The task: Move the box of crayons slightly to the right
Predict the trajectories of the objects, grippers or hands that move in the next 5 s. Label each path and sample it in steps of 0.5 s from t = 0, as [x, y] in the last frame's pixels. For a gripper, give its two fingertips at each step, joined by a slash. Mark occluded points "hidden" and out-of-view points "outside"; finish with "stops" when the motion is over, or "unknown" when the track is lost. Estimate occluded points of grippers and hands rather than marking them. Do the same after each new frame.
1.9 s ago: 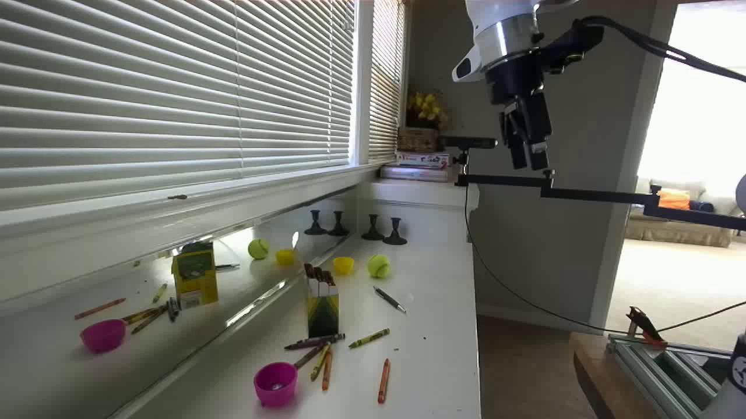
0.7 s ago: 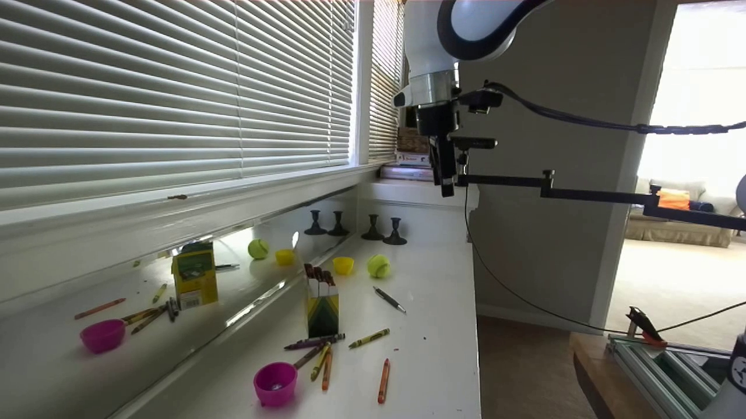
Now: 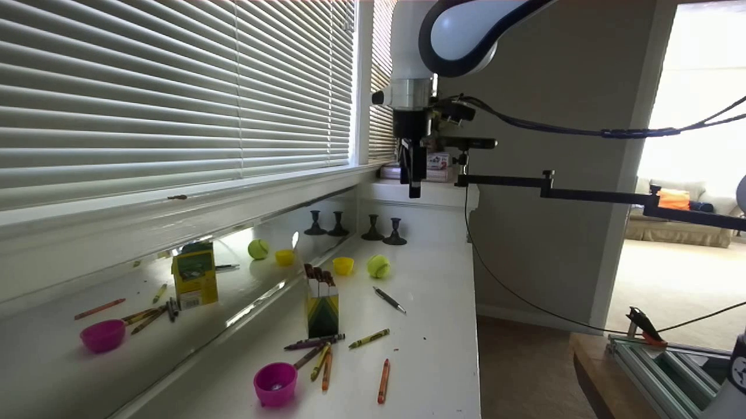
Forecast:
gripper: [406, 183]/[414, 197] [368, 196]/[376, 212] [350, 215]/[355, 230] [345, 216]/[349, 232] [330, 235]/[331, 251] [318, 247]/[318, 257] [309, 257]/[310, 265] [321, 261]/[323, 267] [322, 259]/[324, 264] [323, 264]/[324, 268] [321, 267]/[322, 271]

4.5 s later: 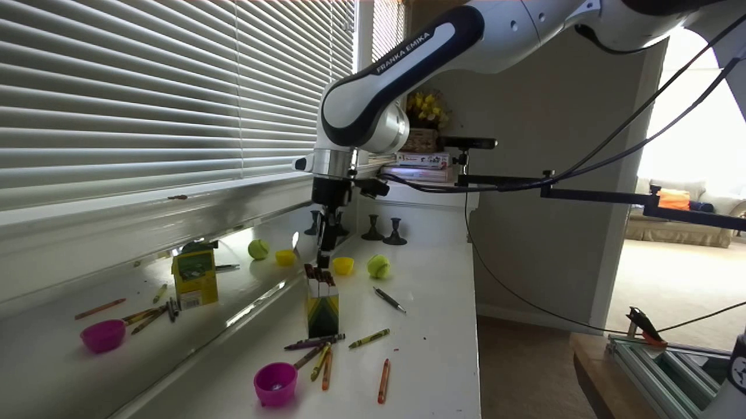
gripper: [323, 264]/[324, 268] [321, 267]/[322, 271] [320, 270]/[320, 271] [317, 270]/[318, 270] [314, 268]/[314, 268] [315, 265]/[315, 265] [328, 263]/[328, 263] [329, 263]/[329, 264] [329, 262]/[331, 265] [331, 253]/[336, 262] [335, 246]/[341, 258]

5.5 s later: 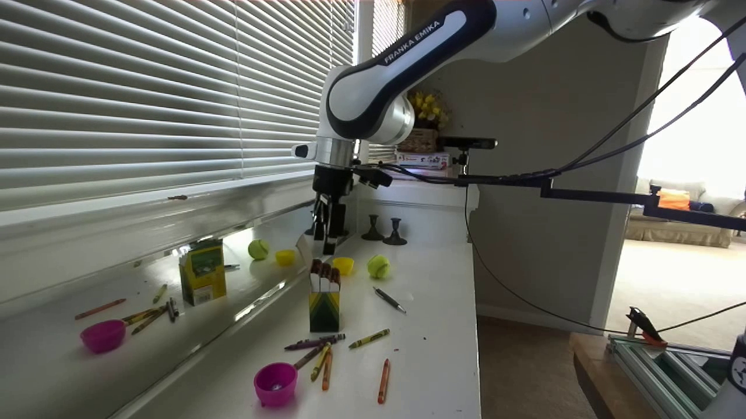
gripper: [320, 240]/[328, 254] [315, 240]/[327, 255] [338, 243]/[344, 253] [345, 236]/[342, 251] [333, 239]/[333, 256] [325, 246]/[329, 263] [326, 248]/[329, 264] [328, 249]/[329, 266] [329, 255]/[328, 272] [323, 259]/[321, 277] [320, 266]/[317, 284]

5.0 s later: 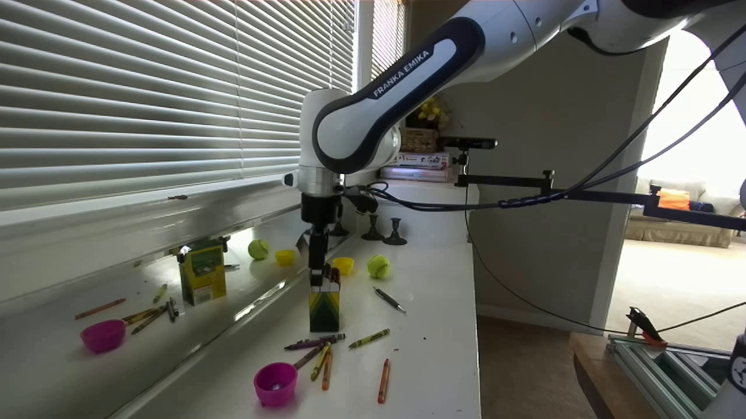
green and yellow crayon box: [324, 296] [324, 296] [323, 296] [322, 296] [325, 294] [337, 291] [350, 288] [361, 284] [370, 278] [378, 272] [383, 268]
gripper: [320, 266]/[317, 284] [320, 268]/[316, 287] [321, 271]/[318, 288] [320, 275]/[318, 288] [319, 272]/[316, 285] [327, 262]/[323, 274] [348, 267]/[343, 279] [365, 263]/[359, 274] [377, 257]/[371, 267] [384, 254]/[378, 263] [387, 251]/[382, 260]

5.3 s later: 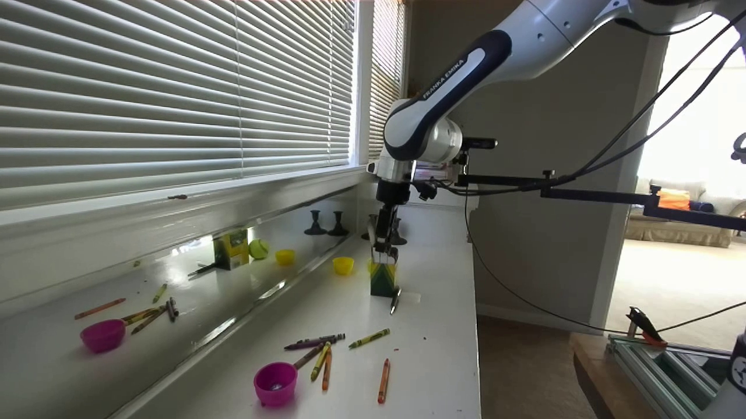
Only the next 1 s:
gripper: [386, 242]/[380, 252] [384, 203]/[381, 208] [373, 182]/[370, 191]

